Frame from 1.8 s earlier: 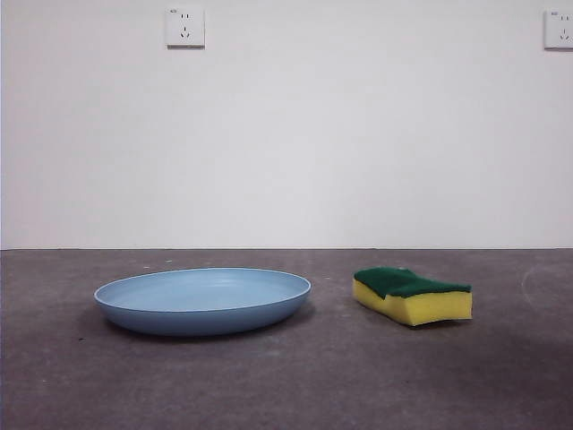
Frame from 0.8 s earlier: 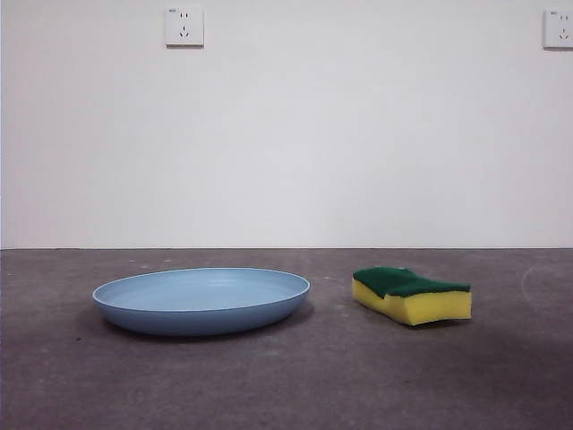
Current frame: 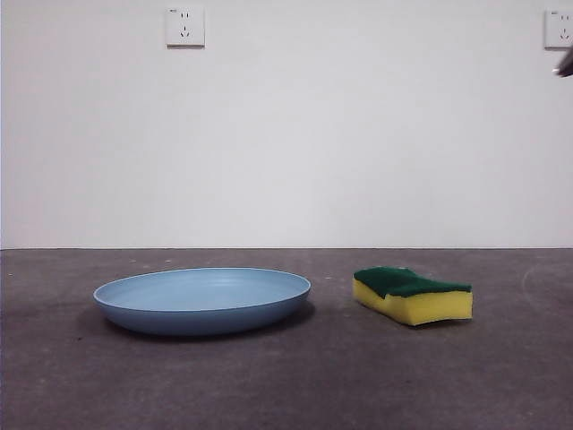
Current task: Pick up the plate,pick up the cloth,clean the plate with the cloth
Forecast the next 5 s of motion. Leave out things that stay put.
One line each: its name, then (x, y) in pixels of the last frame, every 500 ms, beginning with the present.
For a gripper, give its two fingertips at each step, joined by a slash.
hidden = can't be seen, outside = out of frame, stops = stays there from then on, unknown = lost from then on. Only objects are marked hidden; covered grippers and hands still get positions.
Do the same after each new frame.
blue plate: (202, 301) (202, 301) (202, 301) (202, 301) (202, 301) (205, 301) (202, 231) (147, 144) (119, 163) (120, 164) (151, 167)
yellow and green sponge: (412, 296) (412, 296) (412, 296) (412, 296) (412, 296) (412, 296) (412, 296) (412, 296) (412, 296) (415, 295) (406, 200)
left gripper: outside (40, 104)/(46, 99) (73, 175)/(104, 163) (100, 245)/(151, 227) (106, 293)/(153, 281) (123, 291)/(145, 291) (125, 214)/(133, 216) (75, 109)/(83, 112) (47, 118)/(55, 122) (47, 118)/(54, 122) (82, 125)/(90, 128)
right gripper: (555, 72)/(560, 76) (499, 84)/(529, 100) (488, 84)/(545, 117) (479, 84)/(557, 131) (479, 84)/(557, 131) (481, 87)/(559, 133) (443, 98)/(519, 135) (368, 196)/(436, 206) (371, 289)/(432, 283) (383, 310)/(433, 292) (393, 215)/(414, 198)

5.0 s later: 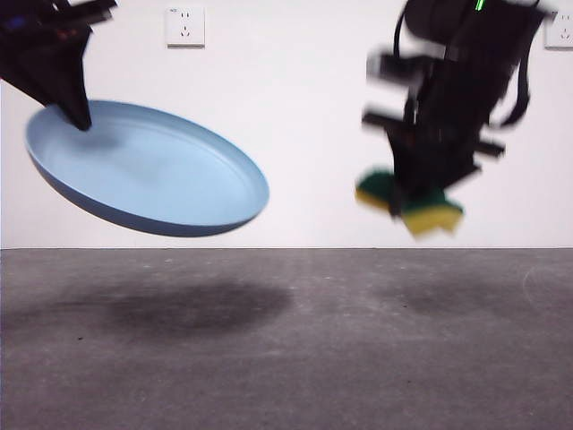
blue plate: (147, 168) (260, 145) (323, 137) (319, 136) (328, 126) (296, 163) (214, 237) (194, 296) (192, 303) stops
yellow and green sponge: (409, 202) (338, 143) (333, 122) (356, 133) (312, 117) (355, 111) (343, 24) hidden (422, 123) (414, 261) (412, 290)
left gripper: (78, 125)/(86, 129) (174, 105)/(183, 105) (229, 101)/(237, 101) (226, 106)/(235, 106) (230, 101)/(239, 100) (205, 131)/(213, 133) (147, 193)/(155, 196) (123, 255)/(145, 258) (95, 137)/(152, 129) (54, 53)/(114, 34) (48, 54)/(108, 35)
right gripper: (396, 218)/(417, 201) (321, 160)/(345, 142) (315, 139)/(339, 121) (340, 151)/(361, 131) (295, 136)/(319, 114) (339, 126)/(359, 107) (321, 40)/(346, 20) outside (405, 142)/(425, 121) (392, 269)/(428, 257) (384, 265)/(453, 267)

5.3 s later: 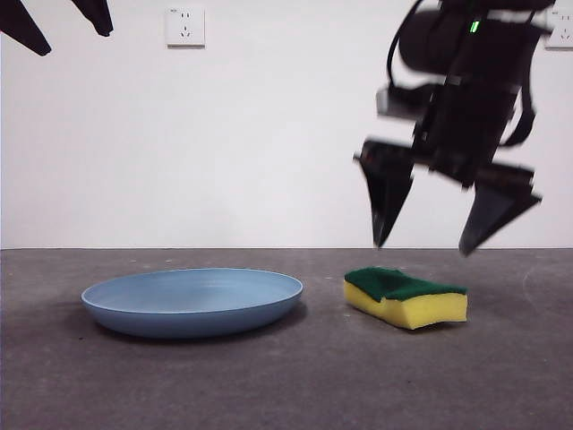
left gripper: (47, 55)/(107, 36) (65, 43)/(71, 39) outside outside outside outside outside outside outside outside outside
right gripper: (379, 246)/(464, 254) (445, 83)/(452, 81) outside outside outside outside outside outside outside outside outside

